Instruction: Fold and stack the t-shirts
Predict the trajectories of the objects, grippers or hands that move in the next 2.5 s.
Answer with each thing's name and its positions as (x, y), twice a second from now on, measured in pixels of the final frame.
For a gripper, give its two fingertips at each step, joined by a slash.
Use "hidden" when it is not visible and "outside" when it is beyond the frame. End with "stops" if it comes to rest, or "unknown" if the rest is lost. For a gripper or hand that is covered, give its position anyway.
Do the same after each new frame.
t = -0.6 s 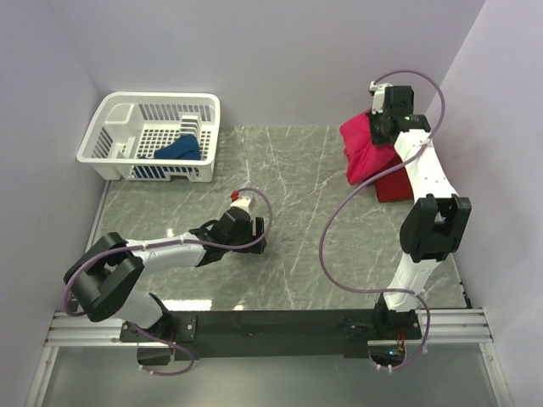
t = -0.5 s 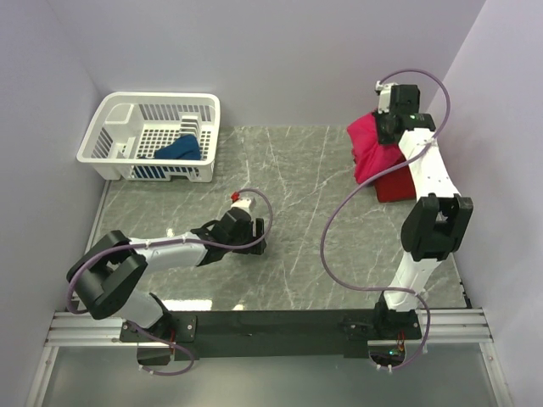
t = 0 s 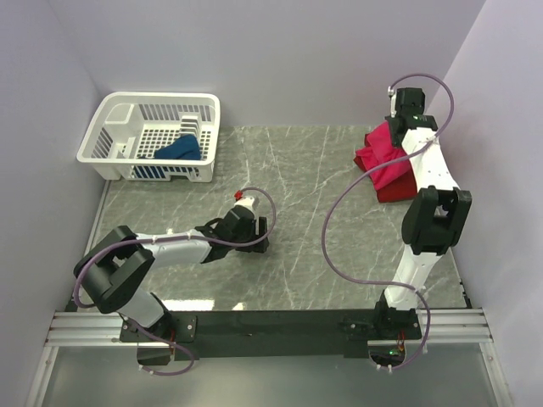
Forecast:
robot's left gripper: (248, 241)/(268, 244) (247, 240)/(267, 243) (242, 229)/(263, 232) (223, 221)/(246, 221) (213, 220)/(237, 219) (214, 217)/(237, 217)
robot's right gripper: (405, 143)/(405, 143) (404, 145)/(428, 144) (387, 160)/(414, 162) (334, 198)/(360, 200) (330, 208)/(355, 210) (333, 208)/(359, 210)

